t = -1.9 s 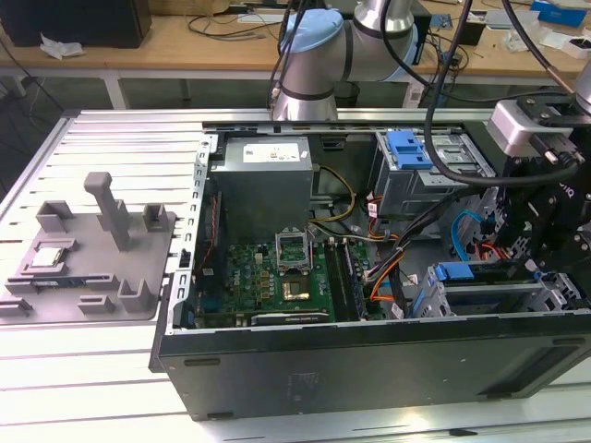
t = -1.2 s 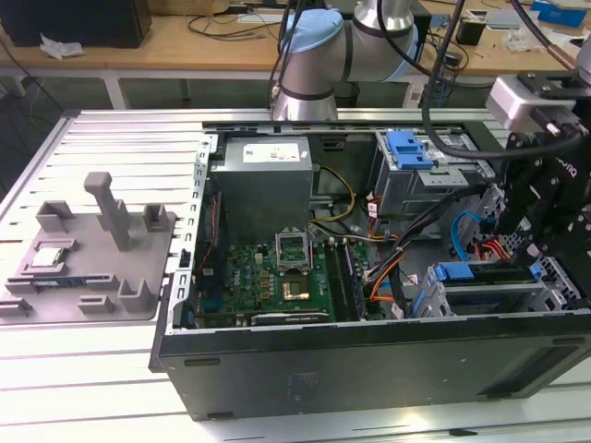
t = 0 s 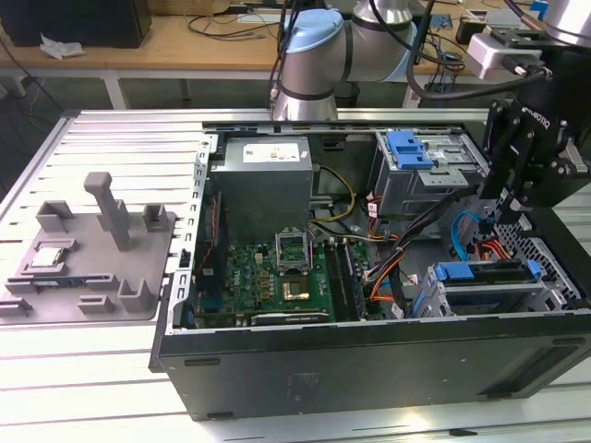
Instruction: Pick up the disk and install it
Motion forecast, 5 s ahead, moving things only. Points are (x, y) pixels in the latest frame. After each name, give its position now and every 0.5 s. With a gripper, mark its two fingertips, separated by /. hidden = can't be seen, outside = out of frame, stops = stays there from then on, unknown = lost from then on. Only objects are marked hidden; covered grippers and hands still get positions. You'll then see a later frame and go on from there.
gripper: (489, 198)/(504, 221) (489, 198)/(504, 221) (489, 198)/(504, 221) (491, 198)/(507, 220) (499, 202)/(518, 221) (491, 202)/(511, 220) (490, 206)/(502, 216) (492, 206)/(503, 217) (490, 207)/(501, 217) (488, 208)/(499, 219) (490, 215)/(501, 226)

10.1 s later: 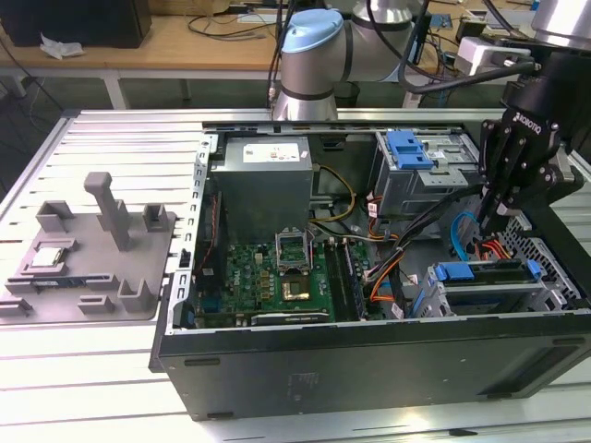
gripper: (486, 221)/(492, 229) (487, 223)/(493, 231) (489, 227)/(492, 231) (489, 228)/(492, 232) (488, 226)/(490, 230) (490, 227)/(492, 231) (496, 232)/(498, 236) (498, 236)/(500, 240) (499, 240)/(501, 244) (499, 242)/(502, 246) (502, 246)/(505, 250)

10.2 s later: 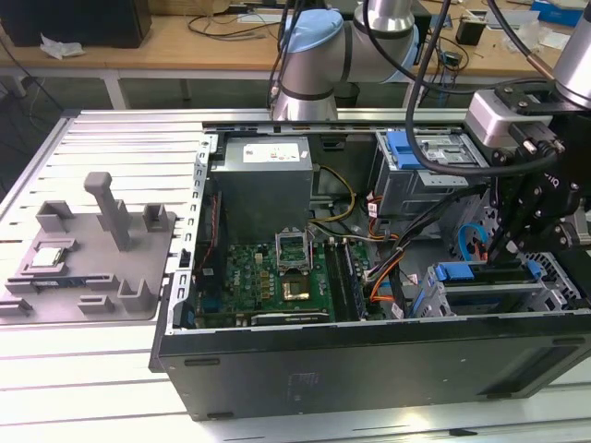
gripper: (497, 252)/(500, 257) (497, 253)/(500, 258) (496, 255)/(499, 259) (496, 255)/(498, 260) (495, 257)/(498, 261) (494, 258)/(497, 262) (494, 258)/(496, 263) (493, 259)/(496, 263) (493, 259)/(496, 263) (493, 259)/(496, 263) (491, 242)/(507, 268)

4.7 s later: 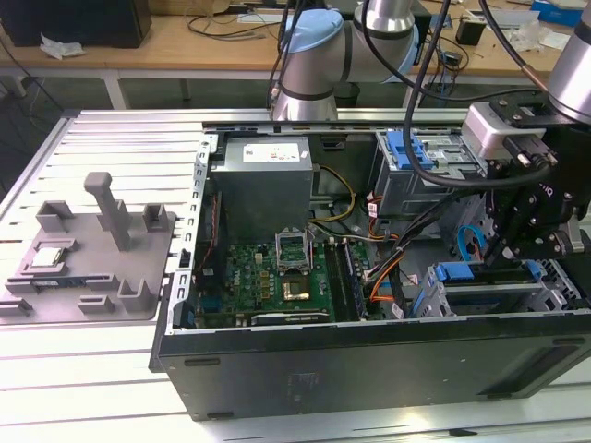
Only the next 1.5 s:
gripper: (494, 258)/(496, 263) (486, 237)/(503, 264) (479, 235)/(490, 253) (469, 236)/(469, 236)

